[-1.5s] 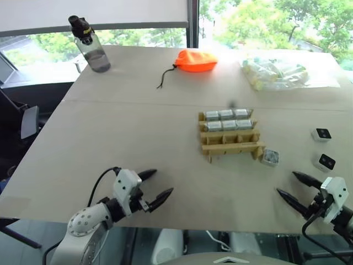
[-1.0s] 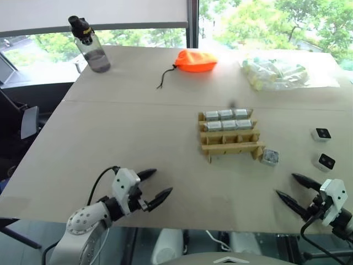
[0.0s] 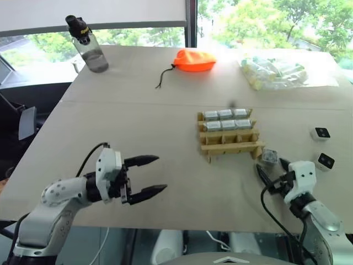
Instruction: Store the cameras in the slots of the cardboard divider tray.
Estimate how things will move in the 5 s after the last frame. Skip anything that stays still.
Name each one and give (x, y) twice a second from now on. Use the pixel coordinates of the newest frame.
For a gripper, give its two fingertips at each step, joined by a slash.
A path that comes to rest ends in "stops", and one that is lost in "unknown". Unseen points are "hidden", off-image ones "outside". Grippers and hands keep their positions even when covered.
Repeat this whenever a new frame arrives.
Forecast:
grey cube camera: (270, 157) (272, 158) (274, 158) (279, 160) (233, 157) (218, 156) (210, 159) (207, 160) (206, 162) (211, 129) (213, 129)
left gripper: (159, 157)/(168, 185) (162, 156)/(168, 187) (164, 155)/(168, 188) (169, 154)/(171, 188) (195, 140)/(198, 166) (206, 146)/(206, 170) (207, 149)/(206, 172) (207, 152)/(206, 166) (206, 154)/(207, 164) (207, 120)/(212, 131) (211, 120)/(215, 130)
right gripper: (256, 163)/(279, 158) (261, 162)/(280, 158) (265, 160)/(280, 158) (272, 162)/(284, 159) (233, 167)/(236, 148) (219, 163)/(216, 148) (212, 165)/(207, 151) (209, 165)/(202, 153) (208, 167)/(204, 142) (234, 172)/(249, 146) (245, 172)/(266, 155)

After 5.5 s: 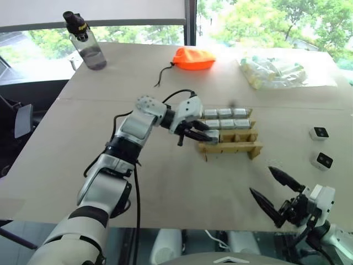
black-faced cube camera: (323, 161) (323, 161) (323, 161) (323, 161) (323, 161) (323, 161) (323, 160) (293, 149) (236, 127) (228, 121) (225, 118)
left gripper: (210, 128)/(213, 139) (211, 130)/(213, 140) (212, 129)/(212, 152) (210, 125)/(212, 152) (197, 134)/(199, 164) (188, 140)/(189, 174) (189, 141)/(190, 176) (202, 128)/(205, 158) (225, 105)/(233, 126) (224, 107)/(231, 127) (223, 108)/(230, 121)
right gripper: (249, 187)/(268, 166) (252, 190)/(270, 168) (265, 187)/(283, 167) (307, 178)/(328, 163) (314, 172)/(330, 156) (319, 169)/(330, 152) (318, 166)/(324, 154) (290, 155)/(294, 141) (235, 135)/(235, 117) (228, 127)/(226, 113) (224, 125)/(222, 112)

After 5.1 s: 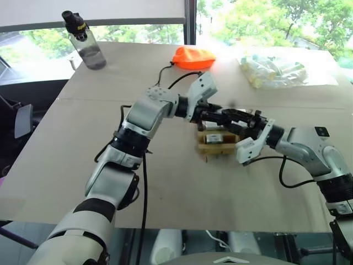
black-faced cube camera: (224, 118) (228, 116) (233, 122) (231, 136) (232, 137) (232, 138) (231, 138) (231, 138) (231, 138) (229, 138) (224, 137)
black-faced cube camera: (320, 134) (320, 134) (320, 134) (320, 134) (320, 134) (320, 134) (320, 134) (320, 134) (319, 133) (316, 130) (309, 127)
left gripper: (223, 108)/(229, 119) (227, 108)/(233, 120) (233, 112)/(239, 125) (231, 128)/(236, 140) (232, 130)/(237, 141) (233, 131)/(237, 142) (235, 127)/(238, 142) (230, 112)/(234, 140) (203, 116)/(211, 146) (196, 123)/(205, 154) (197, 123)/(206, 155)
right gripper: (224, 124)/(222, 112) (221, 134)/(231, 107) (246, 173)/(264, 152) (250, 193)/(269, 176) (249, 188)/(270, 168) (249, 187)/(269, 166) (253, 184)/(274, 165) (279, 161)/(304, 151) (310, 139)/(333, 141) (310, 134)/(327, 134) (299, 131)/(315, 128)

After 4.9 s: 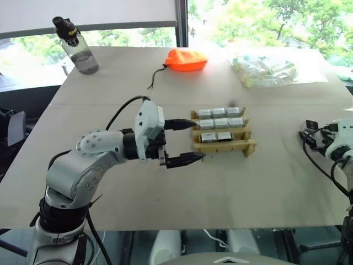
grey cube camera: (208, 138) (208, 138) (208, 138) (211, 138) (211, 138) (212, 138) (216, 138) stops
black-faced cube camera: (224, 137) (224, 137) (224, 137) (228, 137) (228, 137) (228, 137) (232, 138) stops
black-faced cube camera: (310, 127) (305, 126) (285, 121) (241, 108) (236, 111) (236, 112) (242, 114) (249, 125) (252, 134) (251, 136) (248, 137)
left gripper: (197, 123)/(206, 155) (199, 123)/(207, 155) (200, 107)/(207, 132) (234, 88)/(243, 111) (236, 96)/(242, 115) (237, 104)/(242, 116) (239, 104)/(246, 117) (247, 115)/(253, 127) (250, 125)/(255, 137) (250, 128)/(255, 140) (248, 120)/(255, 136)
right gripper: (300, 132)/(316, 130) (297, 125)/(310, 122) (277, 125)/(288, 113) (235, 115)/(235, 99) (231, 119)/(230, 102) (236, 122)/(240, 103) (262, 129)/(288, 107) (274, 180)/(291, 162) stops

